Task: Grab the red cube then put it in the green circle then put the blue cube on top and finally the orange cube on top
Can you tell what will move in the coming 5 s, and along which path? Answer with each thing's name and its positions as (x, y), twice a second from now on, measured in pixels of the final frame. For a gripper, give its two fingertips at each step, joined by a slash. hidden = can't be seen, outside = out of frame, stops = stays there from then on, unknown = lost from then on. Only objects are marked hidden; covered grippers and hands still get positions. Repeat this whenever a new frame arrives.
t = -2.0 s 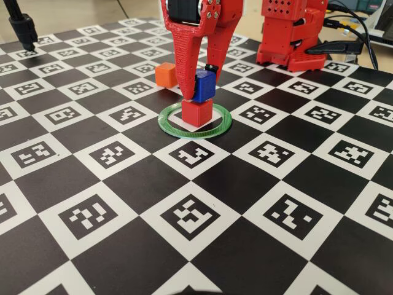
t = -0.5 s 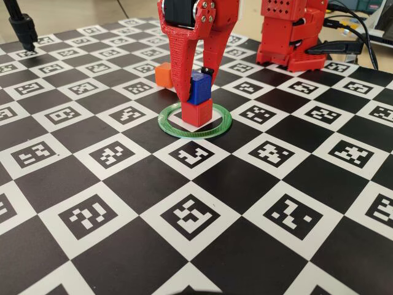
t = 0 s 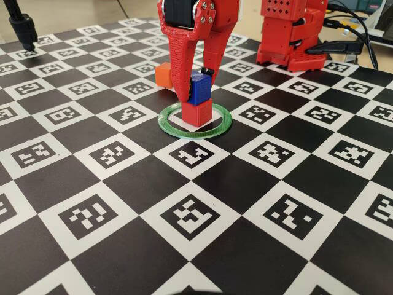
red robot gripper: (185, 103)/(208, 87) (176, 106)/(208, 88) (160, 108)/(209, 89) (169, 104)/(218, 83) (174, 60)/(223, 50) (168, 29)/(216, 24) (144, 22)/(196, 20) (132, 45)/(183, 43) (134, 69)/(181, 65) (135, 82)/(181, 75) (138, 84)/(180, 77)

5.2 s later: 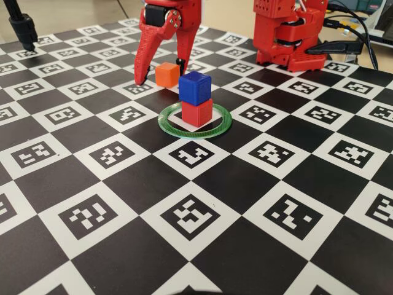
orange cube: (167, 75) (168, 75) (171, 74) (179, 69) (179, 40) hidden hidden (181, 1) (200, 7) (198, 25) (197, 43)
red robot gripper: (139, 85)/(180, 77) (146, 88)/(179, 77) (159, 87)/(180, 76) (172, 84)/(187, 72) (170, 54)/(187, 43) outside outside (164, 10)/(195, 6) (184, 22)/(212, 15) (184, 41)/(211, 32) (183, 60)/(210, 49)

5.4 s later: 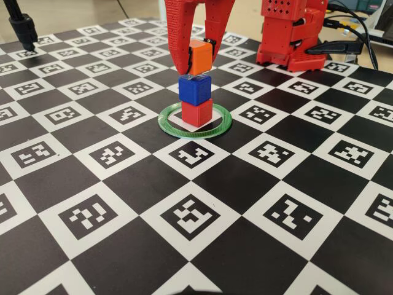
red robot gripper: (183, 75)/(209, 62) (185, 79)/(209, 65) (182, 83)/(210, 69) (166, 85)/(213, 68) (169, 59)/(219, 49) (171, 33)/(224, 30) outside outside (226, 31)/(228, 29) (232, 48)/(230, 48) (236, 66)/(232, 66)

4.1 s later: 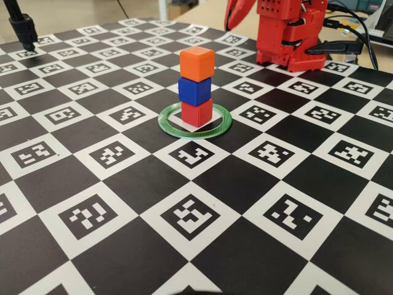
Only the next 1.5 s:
red robot gripper: (226, 31)/(228, 29) (233, 52)/(231, 52) (237, 68)/(232, 69) (238, 78)/(233, 78)

